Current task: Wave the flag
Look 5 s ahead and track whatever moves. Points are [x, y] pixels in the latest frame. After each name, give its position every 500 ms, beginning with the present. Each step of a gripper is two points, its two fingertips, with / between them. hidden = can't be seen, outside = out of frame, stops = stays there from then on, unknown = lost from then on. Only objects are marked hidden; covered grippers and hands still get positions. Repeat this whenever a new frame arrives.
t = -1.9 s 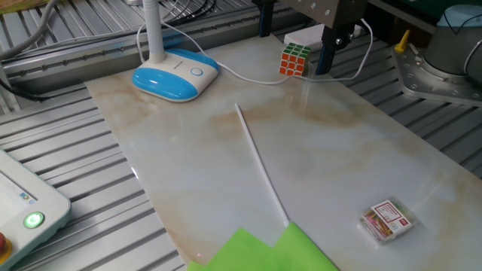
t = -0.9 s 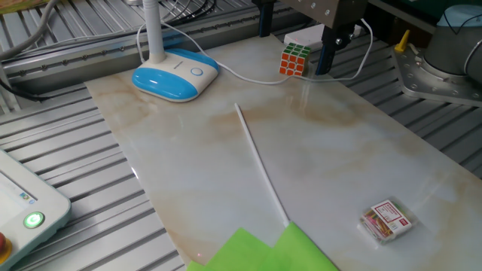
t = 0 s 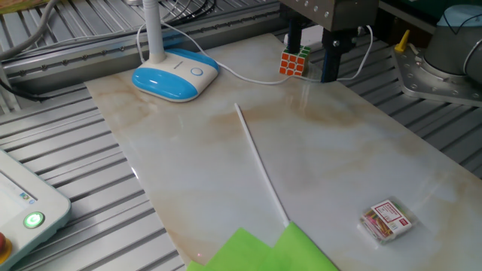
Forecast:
black two-finger gripper: [293, 53]/[328, 81] [292, 57]/[319, 75] [291, 61]/[307, 68] [295, 51]/[306, 54] [299, 48]/[309, 50] [297, 53]/[307, 54] [291, 60]/[301, 61] [284, 67]/[295, 68] stops

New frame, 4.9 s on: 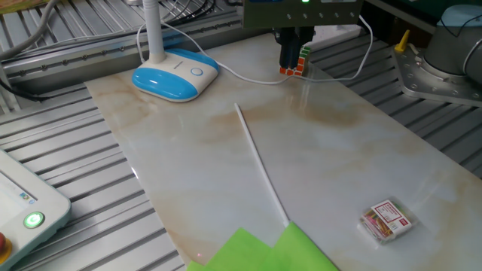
black two-finger gripper: [285, 68]/[293, 68] [284, 68]/[293, 68] [284, 68]/[292, 68] [284, 67]/[292, 67] [285, 63]/[293, 63] [289, 62]/[297, 62] [290, 61]/[297, 60] [278, 68]/[286, 68] [263, 82]/[271, 81] [249, 104]/[258, 104] [242, 120]/[255, 118]

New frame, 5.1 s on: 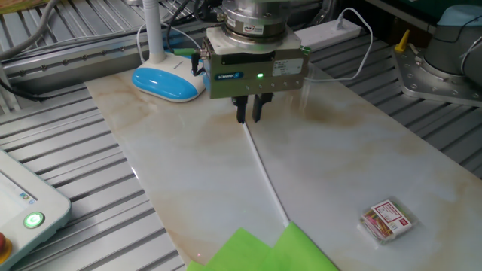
black two-finger gripper: [241, 123]/[256, 121] [228, 121]/[264, 117] [226, 120]/[265, 115] [232, 122]/[269, 116] [235, 123]/[272, 117] [237, 123]/[274, 118] [242, 127]/[281, 124] [251, 134]/[292, 132] [259, 142]/[302, 140] [261, 145]/[305, 144] [260, 146]/[304, 144]

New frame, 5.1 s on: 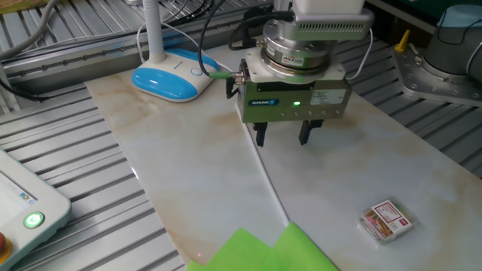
black two-finger gripper: [260, 146]/[304, 144] [259, 146]/[300, 141] [257, 149]/[297, 143] [262, 152]/[303, 144] [265, 144]/[305, 136] [271, 129]/[313, 122] [273, 129]/[316, 121] [261, 154]/[302, 146] [257, 164]/[297, 156] stops

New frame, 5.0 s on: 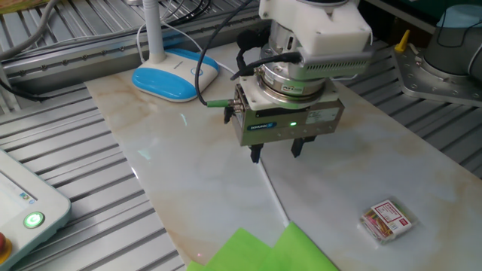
black two-finger gripper: [255, 163]/[295, 157] [261, 169]/[301, 161] [261, 172]/[301, 163] [253, 172]/[293, 165] [249, 176]/[289, 168] [252, 177]/[281, 171] [253, 178]/[280, 172] [253, 178]/[277, 174] [258, 178]/[273, 175] [262, 177]/[272, 175] [265, 178]/[274, 176]

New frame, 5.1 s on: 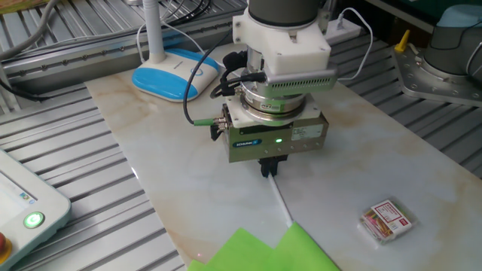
green flag with white pole: [275, 230] [281, 228] [293, 225] [297, 224] [303, 222] [308, 221] [302, 222] [296, 224] [298, 223] [300, 222] [305, 222]
black two-finger gripper: [265, 178]/[274, 176] [270, 169]/[279, 168] [285, 160]/[294, 160] [290, 157]/[299, 157] [297, 154]/[306, 153] [303, 150]/[312, 149] [293, 154]/[302, 153] [284, 157]/[293, 157] [288, 156]/[297, 156] [291, 155]/[300, 154] [297, 155]/[307, 154]

